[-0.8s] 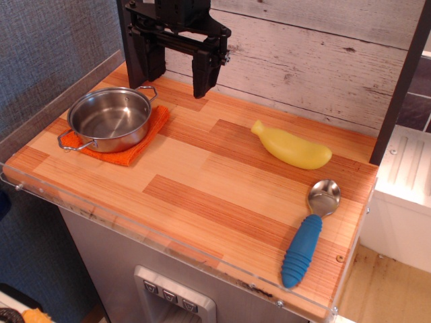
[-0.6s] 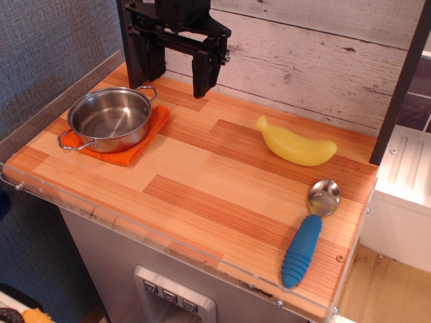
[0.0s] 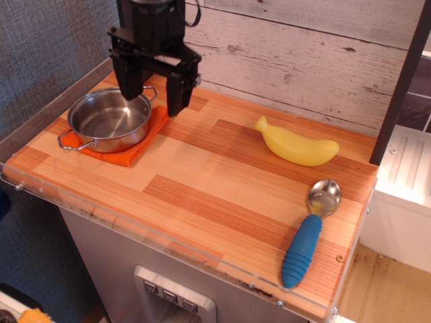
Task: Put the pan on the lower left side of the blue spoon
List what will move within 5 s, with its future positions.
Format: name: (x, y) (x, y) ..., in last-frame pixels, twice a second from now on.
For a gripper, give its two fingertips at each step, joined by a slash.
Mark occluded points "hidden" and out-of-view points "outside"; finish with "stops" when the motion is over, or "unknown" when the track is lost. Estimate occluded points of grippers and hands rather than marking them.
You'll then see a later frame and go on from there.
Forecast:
small steel pan: (110, 119) (110, 119) (110, 119) (108, 122) (98, 119) (123, 111) (199, 143) (213, 184) (225, 214) (235, 220) (240, 221)
black robot gripper: (131, 99)/(173, 116) (121, 126)/(159, 143) (125, 134)/(156, 152) (129, 139)/(148, 151) (122, 131)/(131, 137) (150, 122)/(159, 128) (233, 157)/(242, 163) (246, 202)/(256, 209) (258, 236)/(269, 244) (245, 238)/(277, 255) (228, 233)/(281, 258)

